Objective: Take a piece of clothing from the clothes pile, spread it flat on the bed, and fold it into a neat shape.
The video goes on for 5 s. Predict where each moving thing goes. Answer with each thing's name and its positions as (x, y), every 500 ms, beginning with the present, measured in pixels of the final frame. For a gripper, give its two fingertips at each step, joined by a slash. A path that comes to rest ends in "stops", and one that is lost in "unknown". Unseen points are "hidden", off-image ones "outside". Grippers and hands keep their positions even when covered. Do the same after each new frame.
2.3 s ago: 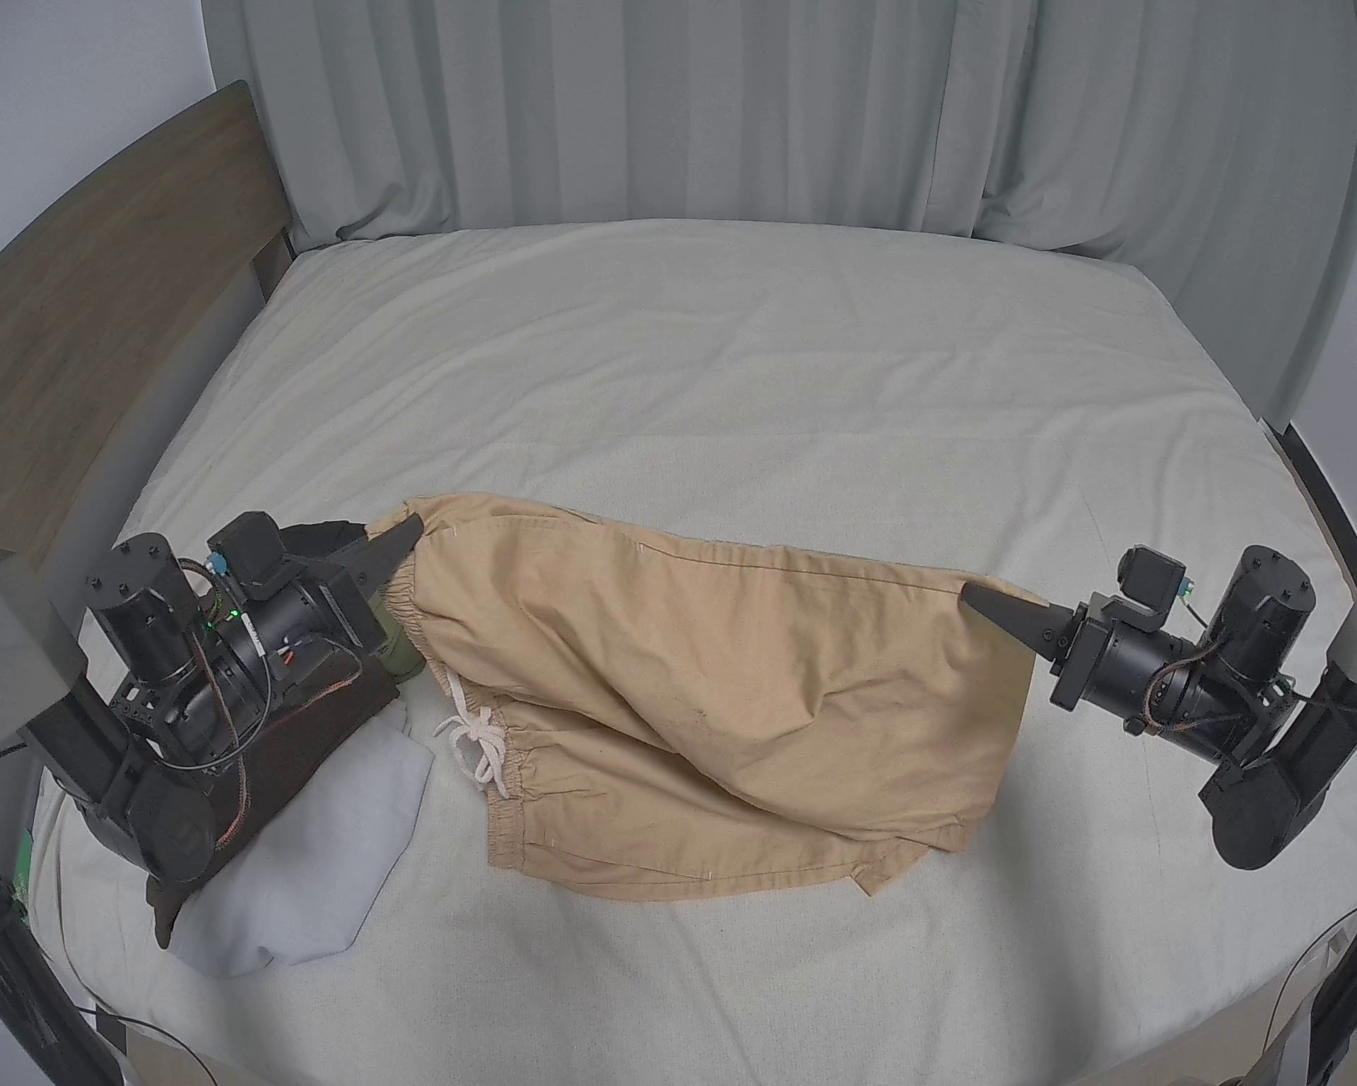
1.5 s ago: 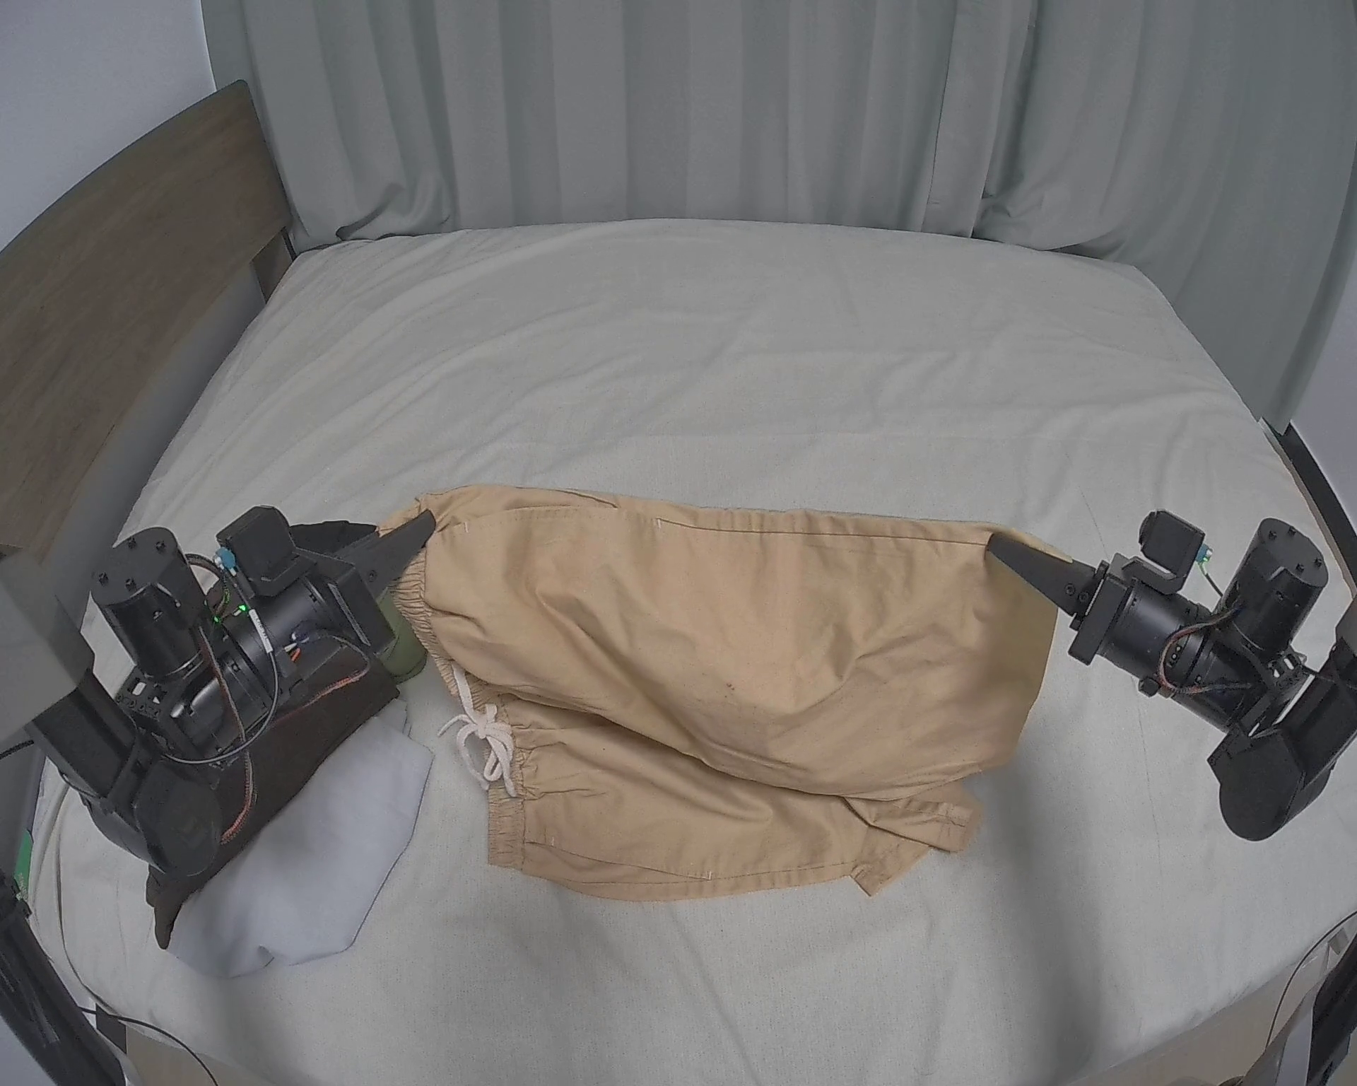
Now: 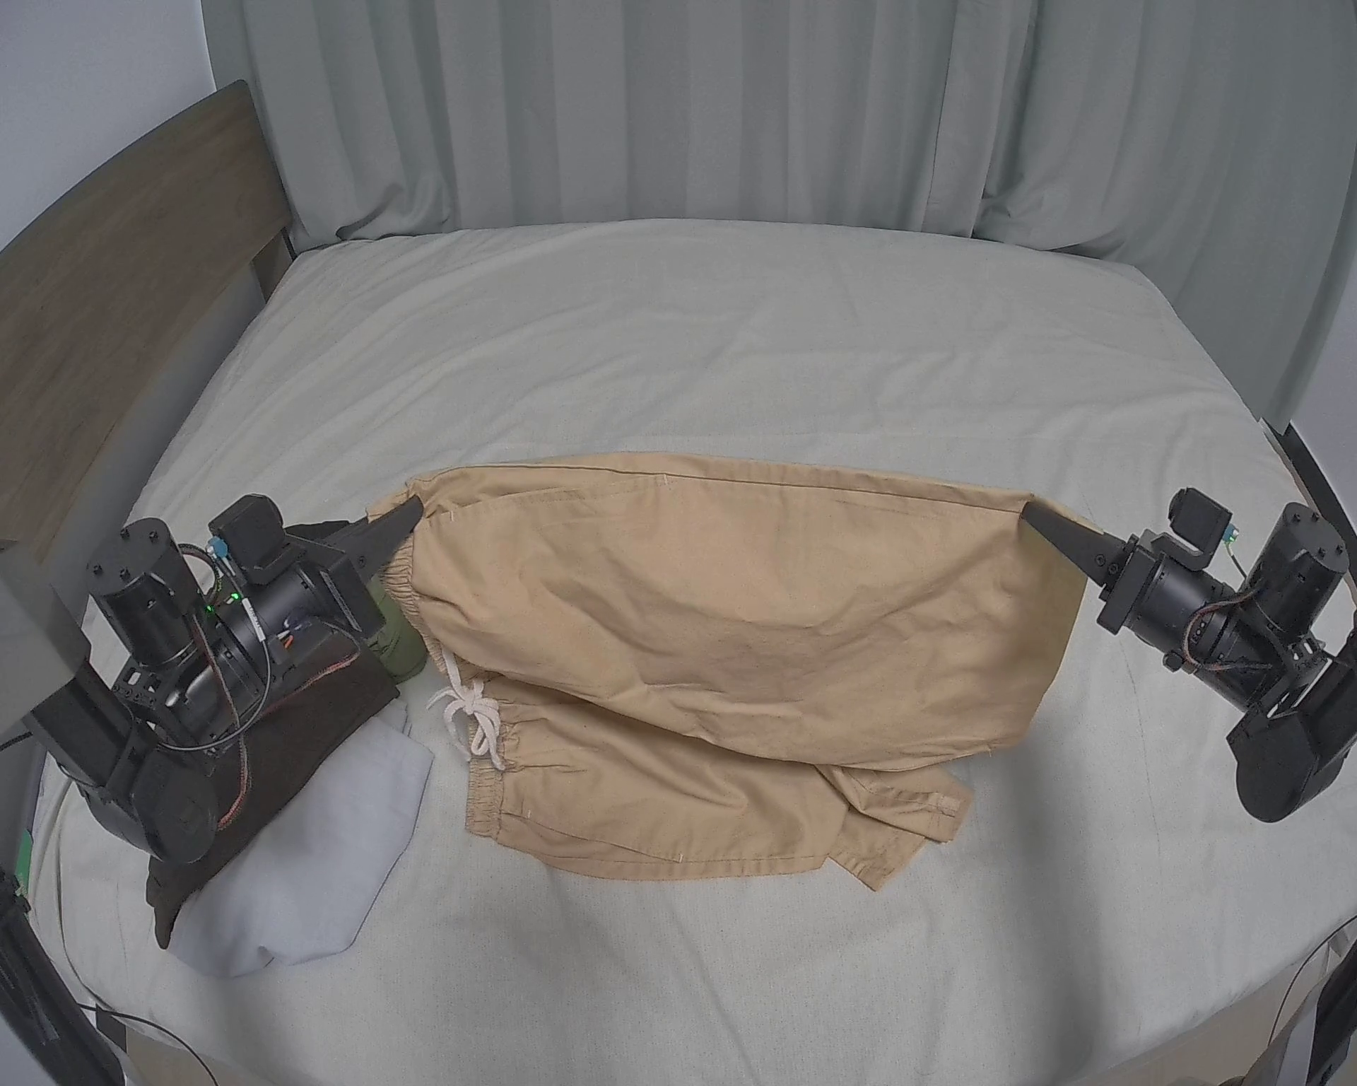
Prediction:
robot's left gripper: (413, 508)/(417, 508) (406, 511)/(410, 512) (404, 512)/(408, 512) (403, 509)/(407, 509) (403, 508)/(407, 509) (403, 509)/(407, 510) (410, 486)/(414, 486) (429, 474)/(433, 474) (451, 461)/(455, 460) (462, 465)/(466, 464) (462, 473)/(465, 472)
robot's right gripper: (1029, 506)/(1031, 506) (1035, 504)/(1037, 503) (1038, 501)/(1039, 501) (1038, 501)/(1040, 501) (1044, 500)/(1045, 500) (1039, 503)/(1041, 503) (1027, 453)/(1028, 453) (1003, 445)/(1005, 445) (975, 429)/(977, 428) (947, 440)/(949, 440) (931, 446)/(934, 445)

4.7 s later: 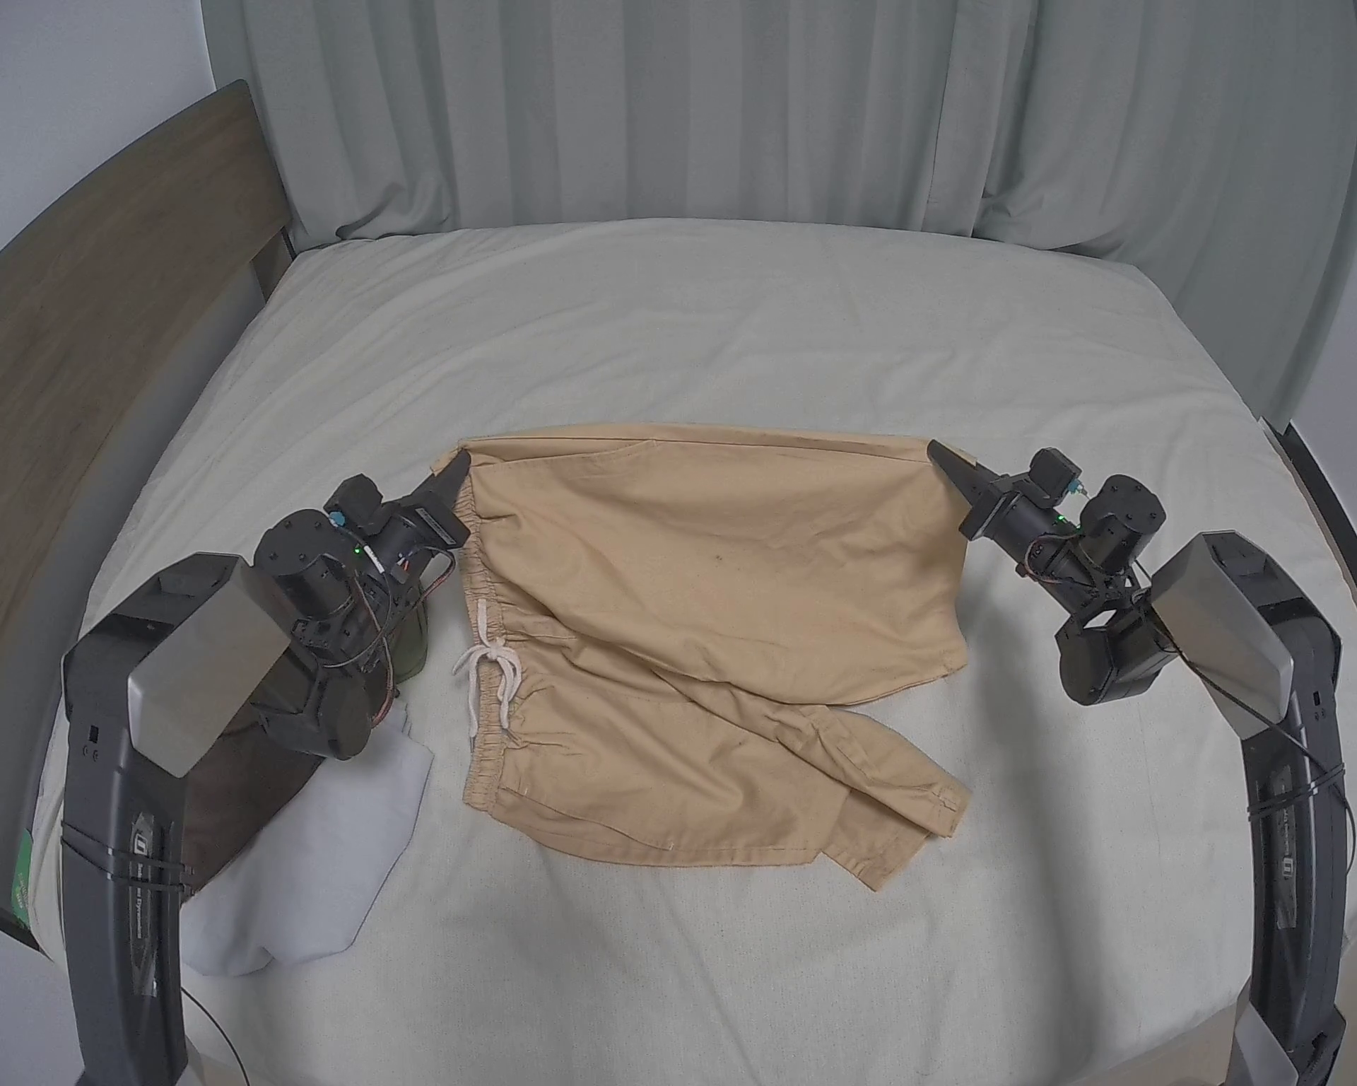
tan drawstring shorts: (702, 636) (702, 643) (695, 675) (696, 683) stops
robot's left gripper: (459, 460)/(462, 459) (464, 477)/(468, 476) (451, 500)/(507, 476) (444, 595)/(503, 576) (399, 647)/(447, 673) (388, 660)/(444, 740) (393, 684)/(447, 770) stops
robot's right gripper: (938, 444)/(940, 443) (930, 444)/(933, 443) (904, 470)/(951, 464) (903, 563)/(953, 555) (952, 651)/(1002, 633) (960, 670)/(1009, 647) (949, 728)/(998, 705) (923, 789)/(974, 767) (916, 805)/(968, 784) (910, 814)/(962, 794) (896, 826)/(948, 805)

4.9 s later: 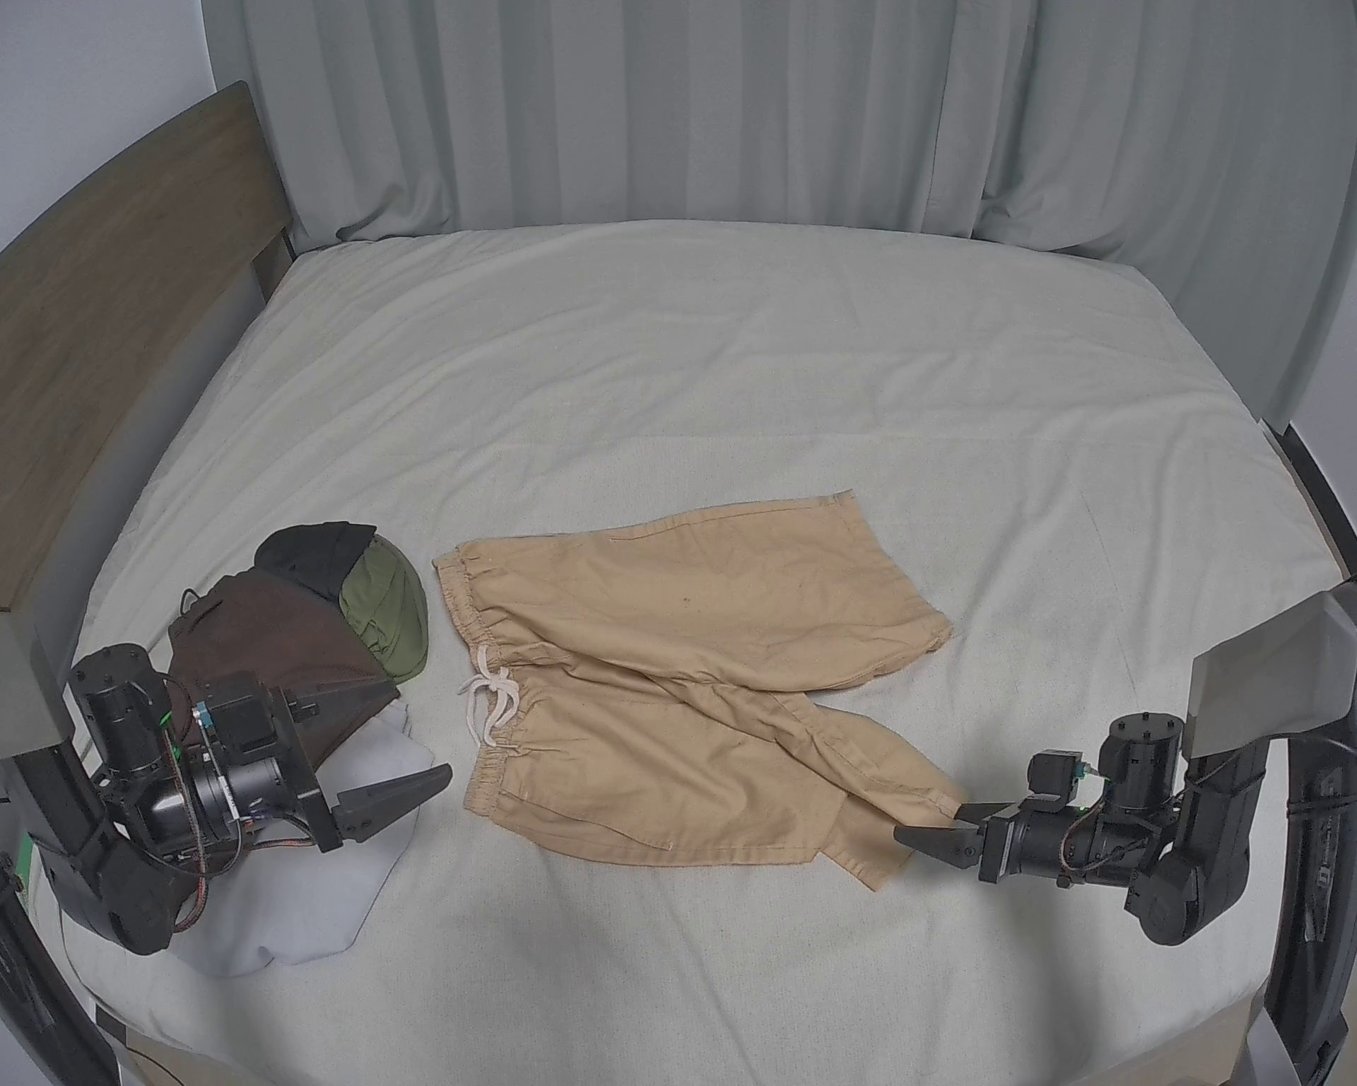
robot's right gripper: (898, 827)/(950, 806) (915, 804)/(928, 799) (924, 791)/(927, 790) (936, 752)/(939, 750) (945, 684)/(949, 682) (940, 648)/(944, 647) (960, 637)/(964, 636) (952, 609)/(956, 608) (950, 615)/(954, 615) (935, 613)/(996, 605) (941, 697)/(1002, 681)

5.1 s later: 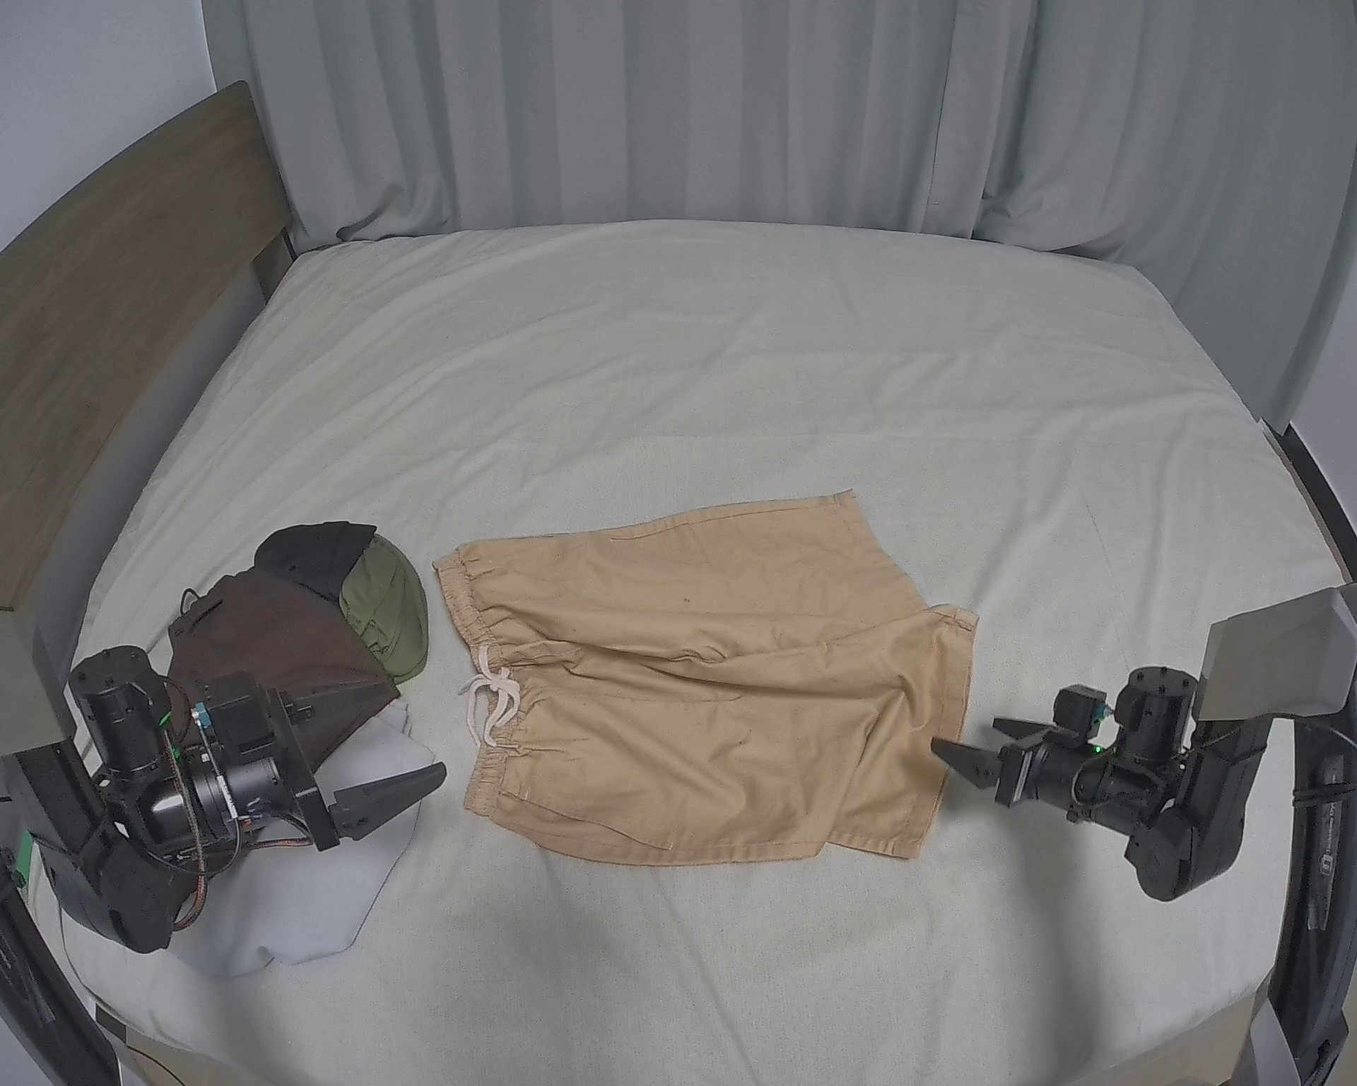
robot's left gripper: (386, 689)/(441, 770) (385, 690)/(440, 771) (385, 691)/(440, 772) (381, 689)/(436, 769) (379, 687)/(434, 767) (379, 687)/(434, 767) (391, 721)/(444, 794) (405, 759)/(455, 812) (414, 769)/(467, 763) (435, 777)/(488, 756) (452, 797)/(509, 780)
robot's right gripper: (936, 739)/(996, 720) (899, 836)/(955, 804) (879, 840)/(935, 807) (907, 829)/(910, 828) (880, 849)/(930, 820) (902, 842)/(905, 840) (920, 850)/(923, 848) (965, 859)/(968, 857) stops

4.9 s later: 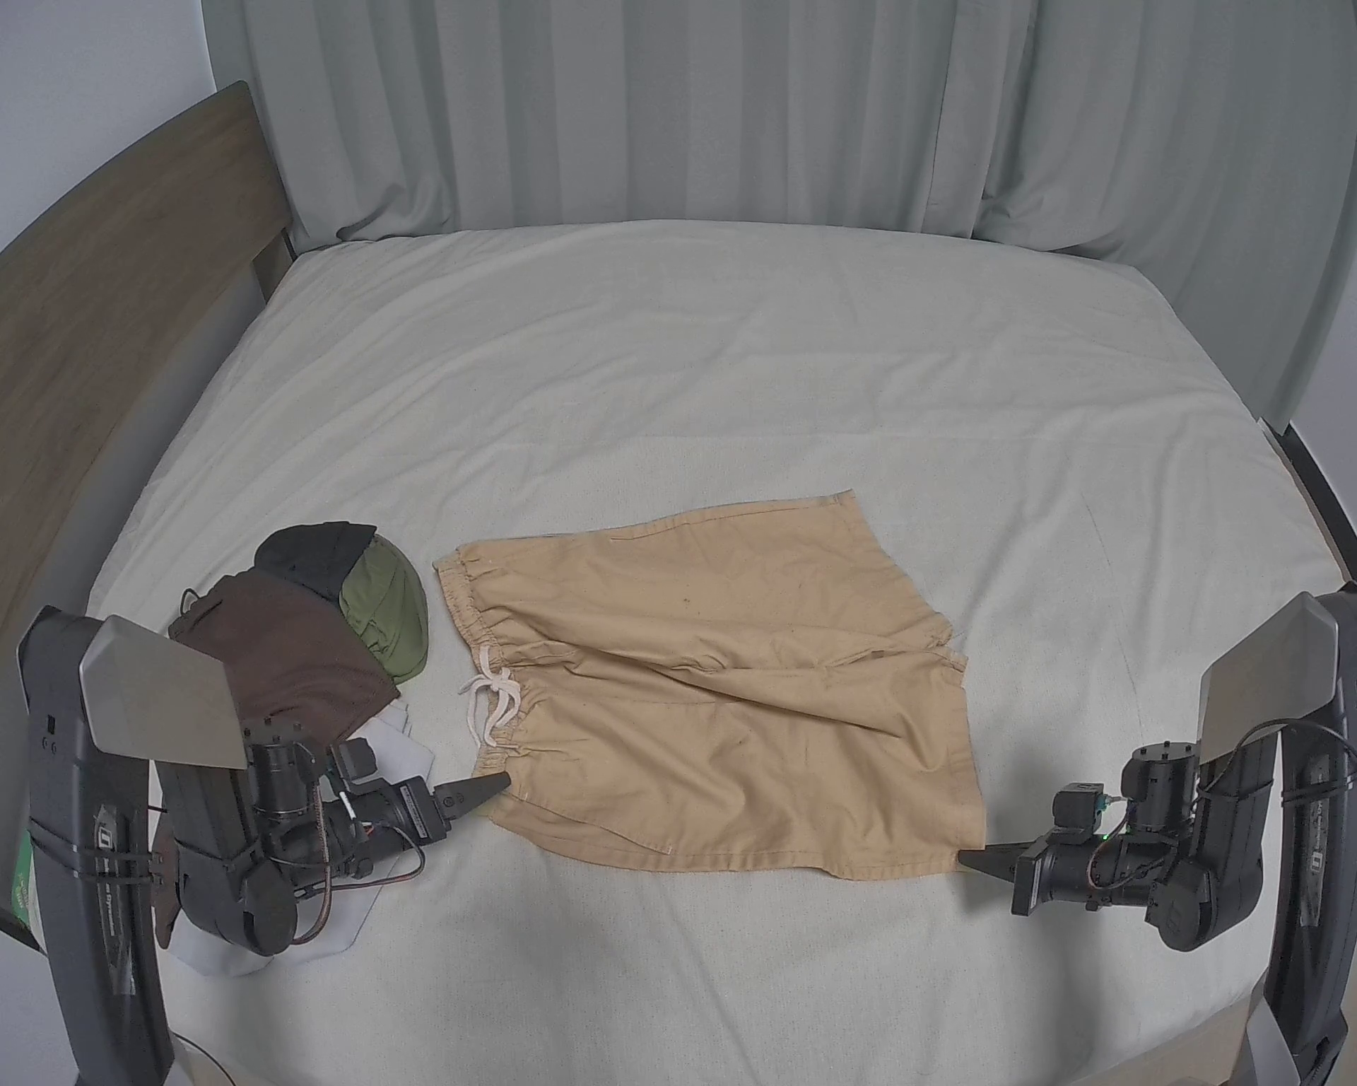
tan drawstring shorts: (715, 689) (715, 689) (715, 689) (715, 689) (713, 711) (710, 734) stops
robot's left gripper: (452, 797)/(507, 781) (466, 799)/(521, 776) (479, 801)/(531, 779) (498, 799)/(503, 797) (468, 818)/(472, 817) (457, 868)/(462, 867) (452, 887)/(460, 888) (433, 884)/(497, 888) (439, 882)/(500, 886) (467, 881)/(472, 881) (470, 885)/(474, 886)
robot's right gripper: (962, 852)/(965, 850) (961, 854)/(964, 853) (960, 856)/(963, 854) (961, 857)/(964, 855) (967, 886)/(969, 884) (975, 917)/(978, 915) (976, 923)/(979, 920) (946, 937)/(996, 897) stops

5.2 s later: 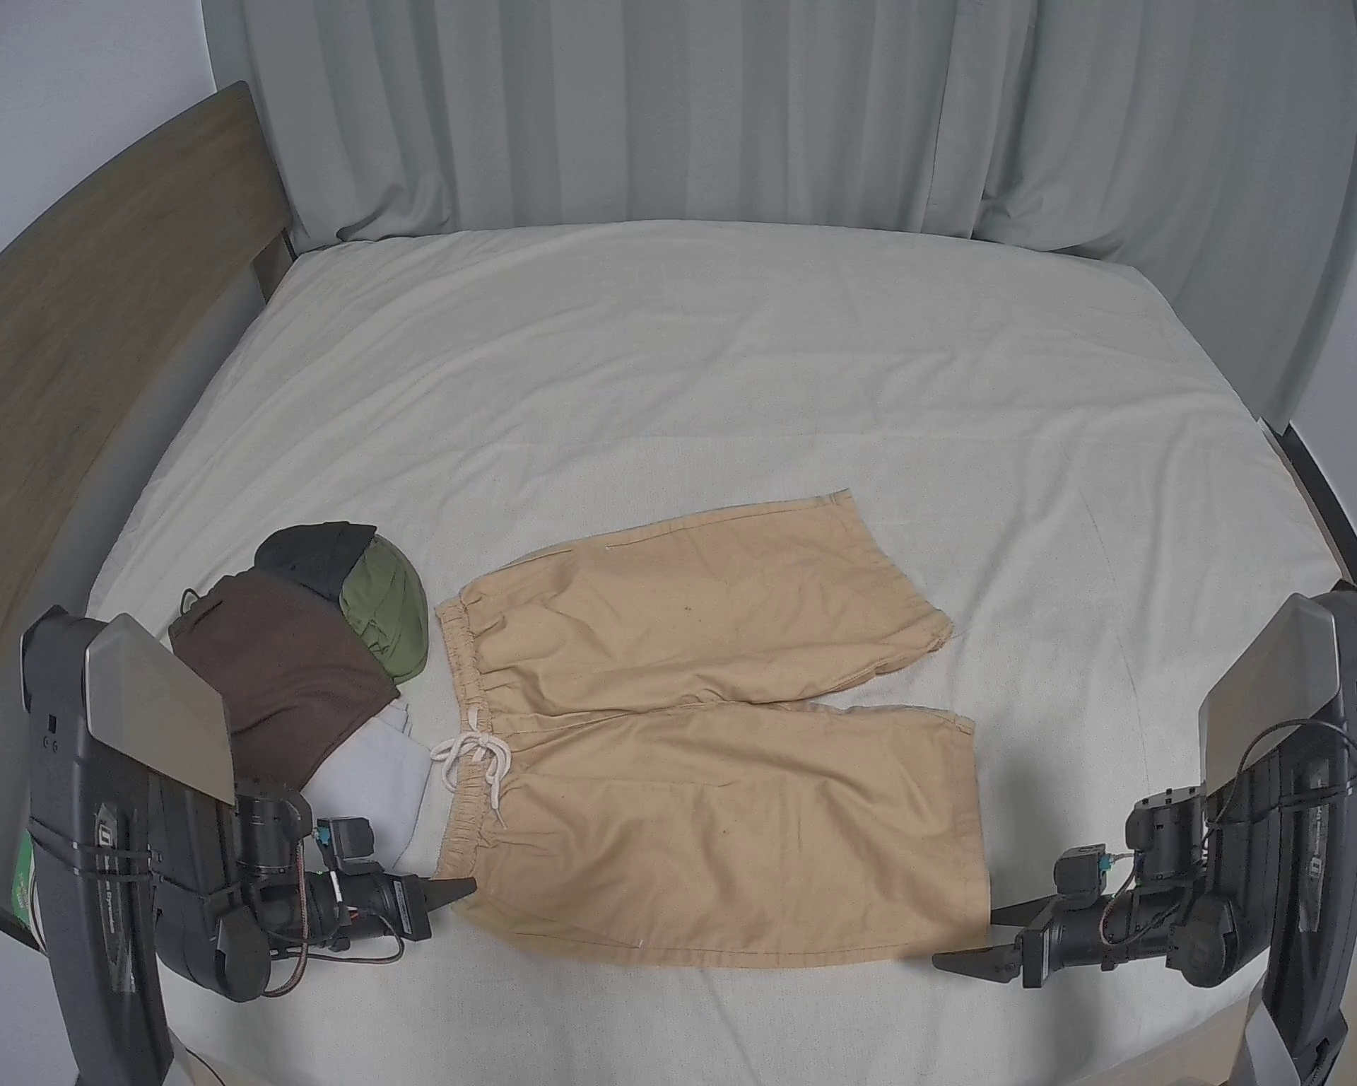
tan drawstring shorts: (710, 742) (710, 742) (712, 744) (709, 763) (707, 780) (707, 766) (705, 747) (704, 734) (701, 723) (696, 711) (693, 694)
robot's left gripper: (470, 887)/(475, 888) (470, 887)/(475, 888) (470, 888)/(475, 889) (457, 940)/(462, 942) (450, 968)/(455, 970) (456, 936)/(460, 938) (451, 845)/(455, 846) (449, 820)/(453, 821) (445, 793)/(449, 793) (439, 774)/(443, 773) (431, 760)/(435, 760)
robot's right gripper: (936, 955)/(985, 914) (930, 952)/(972, 916) (954, 934)/(956, 932) (964, 945)/(966, 943) (980, 961)/(982, 959) (981, 916)/(983, 913) (980, 845)/(982, 842) (980, 810)/(982, 808) (980, 781)/(981, 781) (980, 752)/(981, 752) (982, 716)/(982, 717)

